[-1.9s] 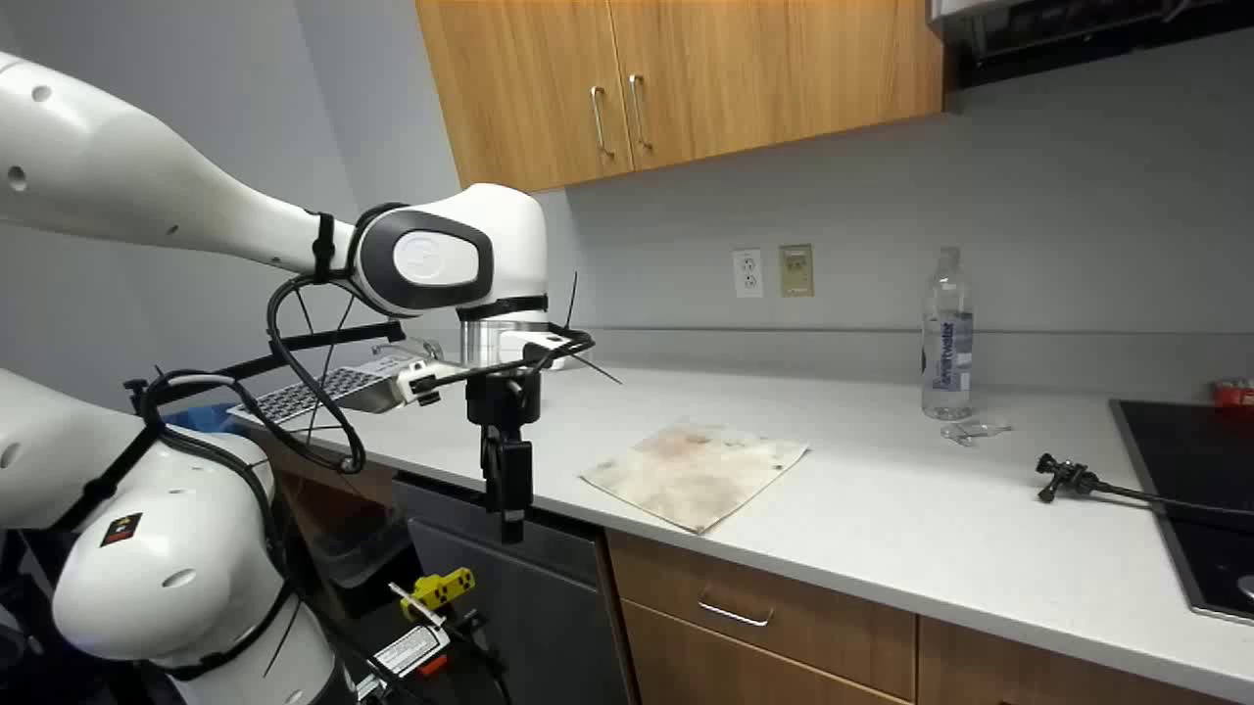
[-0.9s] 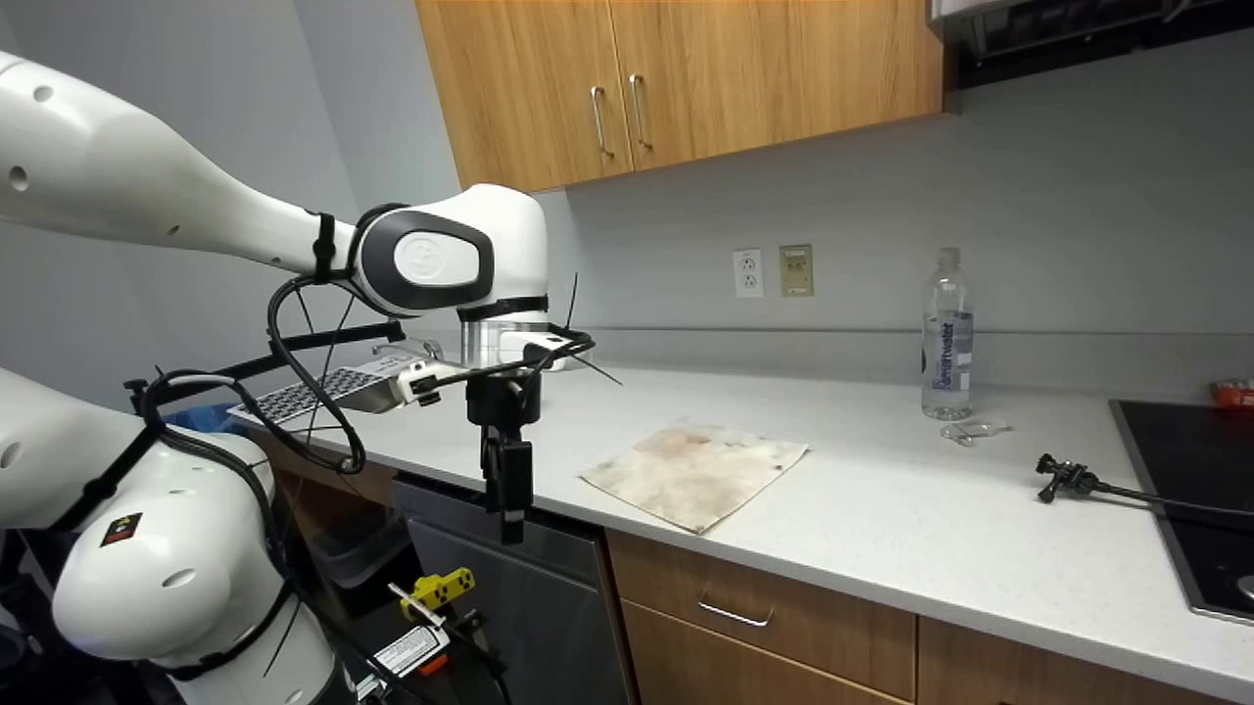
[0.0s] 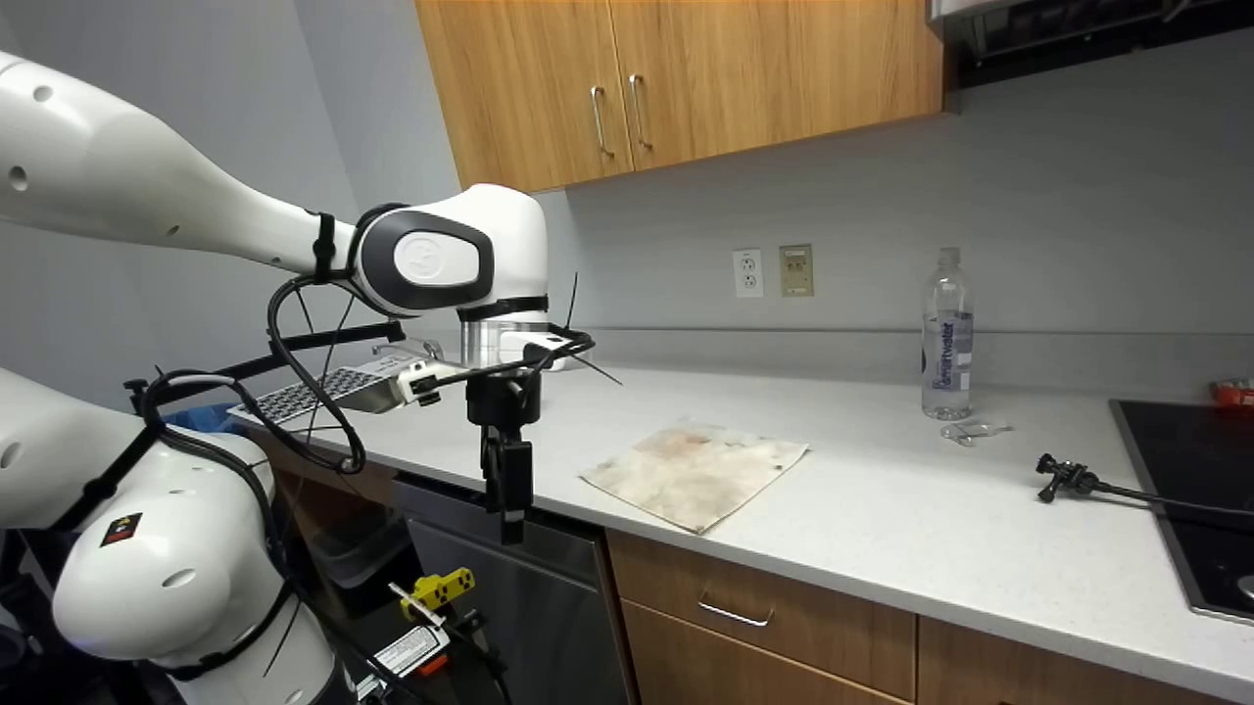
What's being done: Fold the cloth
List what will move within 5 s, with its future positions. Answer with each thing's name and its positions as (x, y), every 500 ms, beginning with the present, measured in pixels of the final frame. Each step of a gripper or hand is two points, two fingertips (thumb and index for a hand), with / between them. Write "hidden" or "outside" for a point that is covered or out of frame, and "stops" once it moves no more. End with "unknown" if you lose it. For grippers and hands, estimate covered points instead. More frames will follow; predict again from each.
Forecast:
gripper: (513, 541)/(498, 513) (513, 541)/(498, 513) (517, 537)/(501, 510) (543, 510)/(525, 481) (583, 468)/(561, 439) (585, 469)/(563, 439) (626, 466)/(604, 437) (666, 488)/(647, 452) (681, 498)/(663, 461) (677, 519)/(660, 481) (692, 529)/(677, 489)

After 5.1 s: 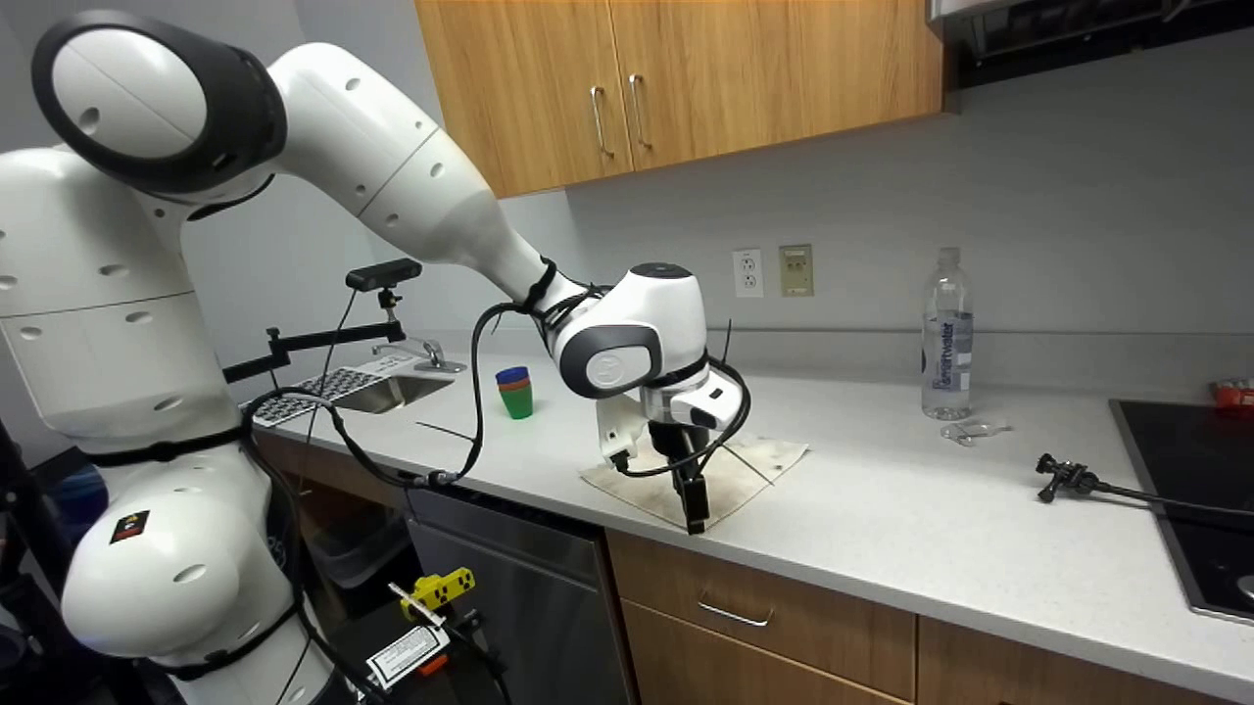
gripper: (696, 531)/(681, 490) (710, 548)/(697, 506) (712, 555)/(705, 521) (714, 547)/(713, 538) (717, 547)/(717, 544) (718, 524)/(717, 522) (704, 466)/(703, 465) (711, 448)/(710, 447) (719, 445)/(717, 444) (708, 429)/(707, 428) (711, 423)/(709, 422)

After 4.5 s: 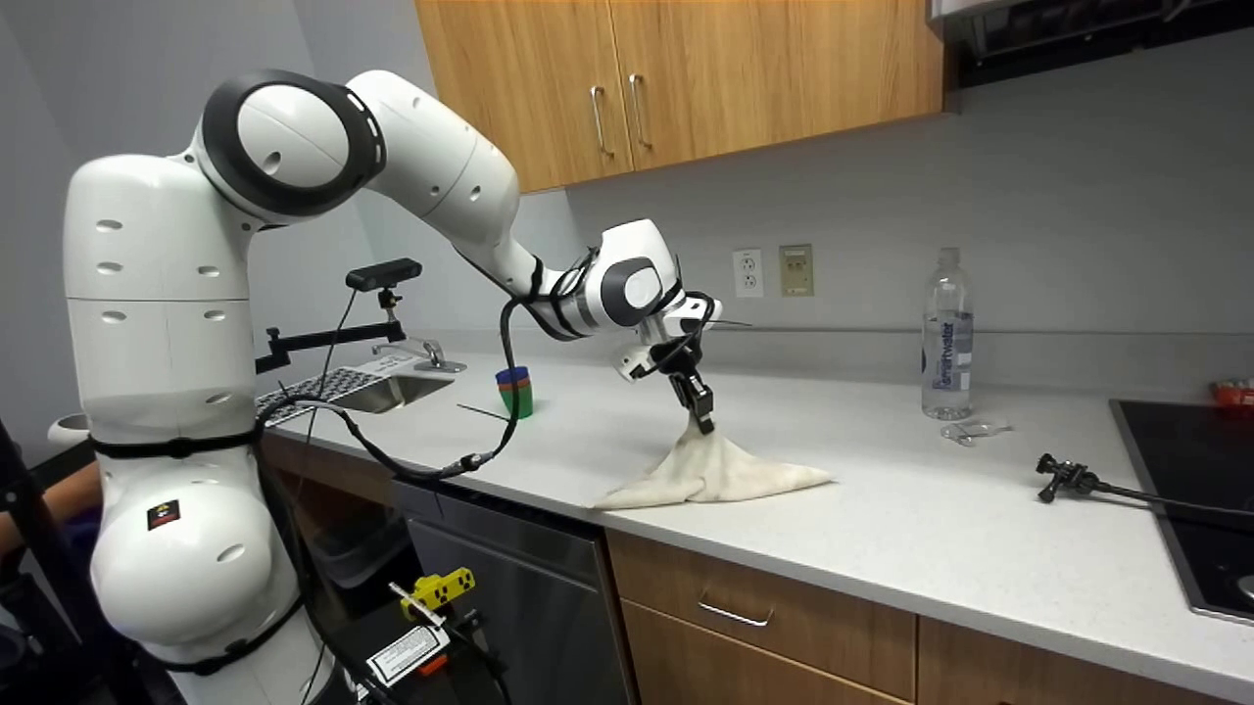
stained beige cloth: (709, 474) (708, 473) (707, 472) (707, 472) (707, 472) (707, 472) (707, 472) (707, 472) (707, 472) (699, 475) (683, 484)
human hand: outside outside (59, 415)/(92, 409) (16, 409)/(46, 403) outside outside outside outside outside outside outside
gripper: (708, 430)/(707, 429) (711, 423)/(709, 421) (714, 424)/(700, 414) (698, 412)/(675, 396) (669, 448)/(648, 428) (648, 486)/(628, 465) (632, 500)/(612, 478) (623, 503)/(605, 484) (616, 501)/(610, 494) (608, 504)/(608, 503) (585, 531)/(584, 531)

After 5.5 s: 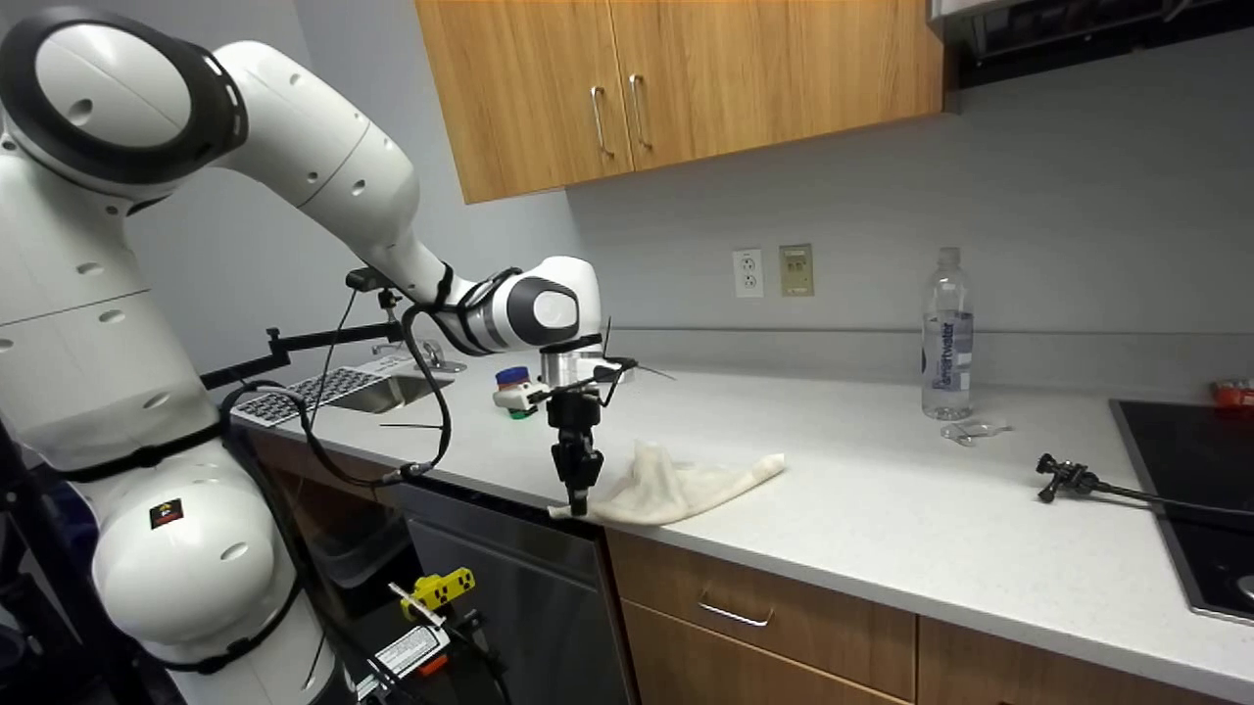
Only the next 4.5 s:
stained beige cloth: (668, 490) (683, 481) (701, 466) (712, 472) stops
human hand: outside outside (84, 472)/(104, 480) (90, 465)/(109, 471) (36, 414)/(63, 407) (2, 382)/(25, 376) outside outside outside outside
gripper: (580, 514)/(579, 514) (638, 439)/(637, 439) (701, 402)/(700, 402) (731, 434)/(728, 433) (751, 426)/(735, 417) (719, 436)/(696, 421) (685, 408)/(658, 396) (651, 376)/(621, 363) stops

